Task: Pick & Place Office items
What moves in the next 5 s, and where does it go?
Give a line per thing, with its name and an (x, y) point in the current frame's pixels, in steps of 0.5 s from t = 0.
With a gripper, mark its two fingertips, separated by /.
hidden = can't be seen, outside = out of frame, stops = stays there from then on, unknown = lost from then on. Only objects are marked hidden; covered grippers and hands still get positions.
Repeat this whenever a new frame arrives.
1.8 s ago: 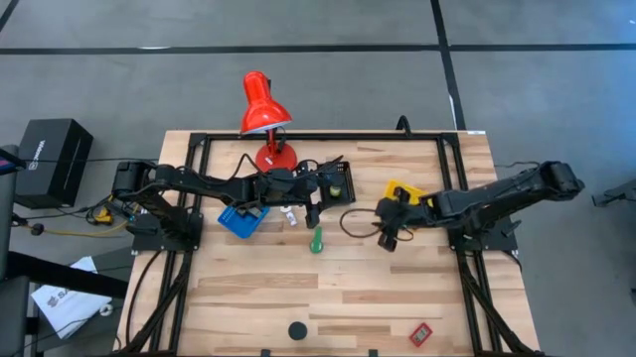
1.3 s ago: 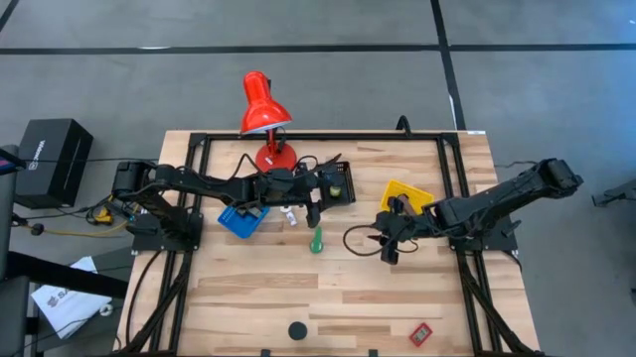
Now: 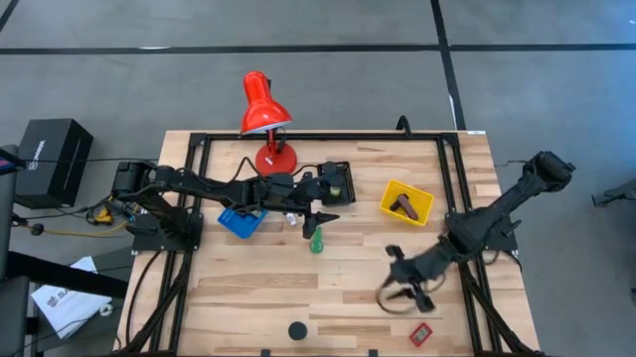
small red box: (420, 334) hidden hidden hidden hidden hidden hidden hidden hidden (400, 243) (401, 220)
robot's right gripper: (388, 301)/(383, 291) (391, 328)/(386, 318) (396, 338)/(391, 328) (416, 332)/(407, 314) (421, 352)/(411, 334) (425, 346)/(415, 329) (424, 342)/(414, 326) (422, 337)/(416, 325) (428, 295)/(422, 286) (408, 263)/(405, 254) (400, 224)/(401, 213)

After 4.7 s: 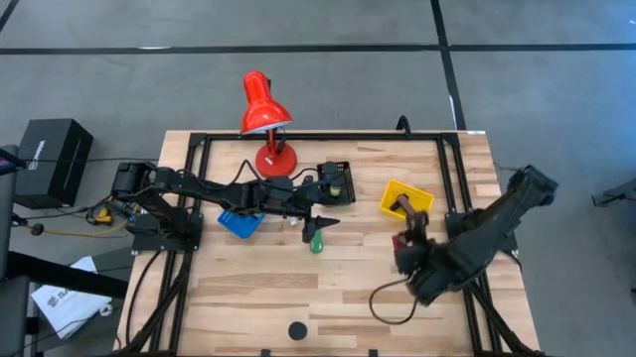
small red box: (400, 243) (394, 217) (374, 208) (355, 200) (343, 193) stops
robot's left gripper: (338, 205)/(340, 222) (342, 200)/(343, 218) (338, 186)/(345, 200) (338, 188)/(347, 202) (335, 187)/(344, 198) (338, 189)/(342, 194) stops
robot's right gripper: (402, 244)/(400, 234) (391, 214)/(395, 204) (362, 199)/(365, 190) (341, 200)/(343, 192) (340, 199)/(341, 191) (340, 197)/(342, 189) stops

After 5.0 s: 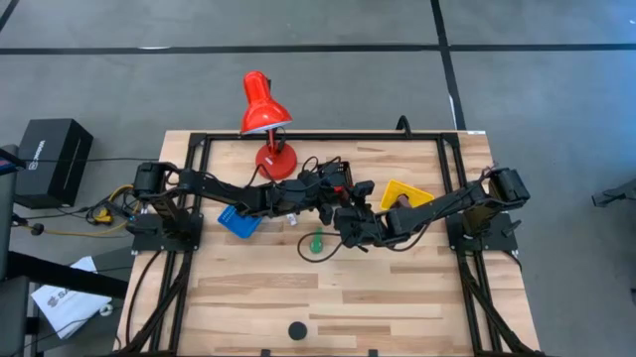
small red box: (341, 188) (338, 186) (320, 189) (291, 196) (262, 203) (250, 205) (249, 212) (247, 221) stops
robot's left gripper: (339, 191)/(341, 194) (334, 188)/(337, 191) (320, 186)/(323, 189) (277, 198)/(280, 200) (248, 205)/(251, 207) (243, 208)/(246, 210) (249, 210)/(253, 212) (251, 203)/(255, 205) (265, 196)/(269, 199) stops
robot's right gripper: (340, 197)/(344, 184) (340, 199)/(344, 186) (345, 199)/(349, 186) (341, 207)/(344, 194) (337, 211)/(340, 197) (336, 210)/(340, 196) (336, 211)/(339, 197) (336, 211)/(339, 196) (336, 211)/(339, 196) (324, 234)/(324, 218) (320, 254)/(316, 238)

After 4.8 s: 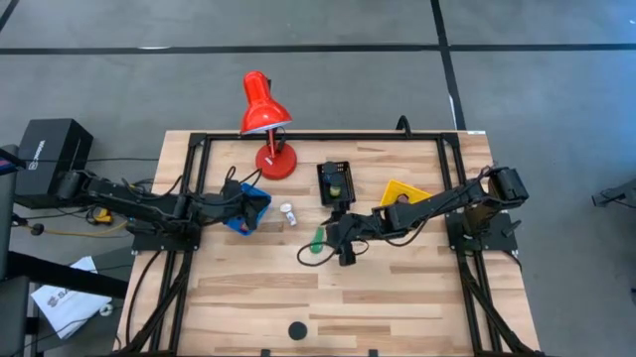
robot's left gripper: (268, 198)/(271, 201) (268, 198)/(271, 201) (282, 218)/(282, 224) (303, 260)/(301, 268) (316, 284)/(313, 293) (322, 272)/(318, 291) (330, 278)/(325, 297) (330, 290)/(326, 308) (319, 297)/(317, 316) (311, 316)/(307, 337) (306, 323)/(303, 343)
robot's right gripper: (323, 242)/(321, 226) (321, 260)/(316, 243) (328, 260)/(323, 244) (328, 259)/(323, 244) (336, 252)/(332, 236) (364, 251)/(359, 235) (383, 256)/(377, 239) (379, 256)/(373, 239) stops

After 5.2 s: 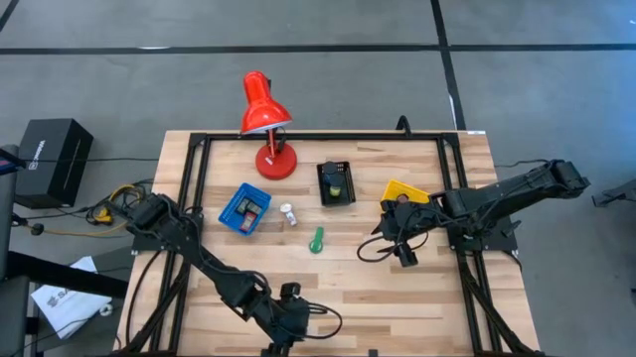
round black-topped container: hidden (297, 330) (297, 330) (295, 332) (295, 332) (295, 332) (295, 332) (296, 332) (303, 321) (314, 302) (330, 262)
robot's left gripper: (305, 323)/(302, 342) (302, 323)/(298, 343) (305, 321)/(300, 343) (306, 321)/(301, 345) (304, 324)/(298, 347) (303, 326)/(297, 350) (300, 323)/(294, 346) (302, 324)/(296, 346) (305, 323)/(301, 340) (319, 298)/(315, 315) (335, 254)/(334, 270)

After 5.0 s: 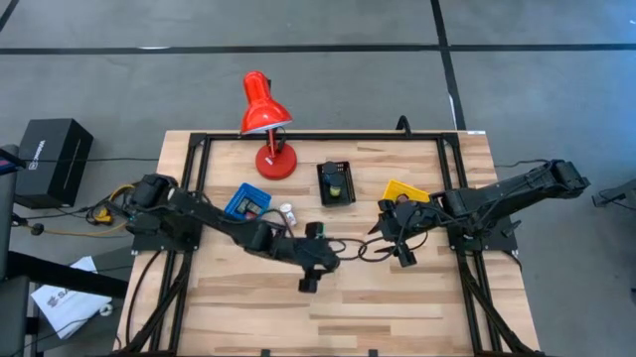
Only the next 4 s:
round black-topped container: (330, 262) (329, 246) (333, 243) stops
robot's left gripper: (335, 254)/(334, 270) (334, 240)/(334, 254) (331, 233)/(331, 247) (333, 232)/(334, 249) (332, 219)/(333, 237) (313, 211)/(313, 230) (299, 214)/(299, 232) stops
robot's right gripper: (374, 251)/(369, 235) (373, 251)/(368, 235) (373, 251)/(367, 235) (373, 251)/(367, 235) (367, 251)/(362, 234) (337, 244)/(336, 227) (331, 246)/(329, 230) stops

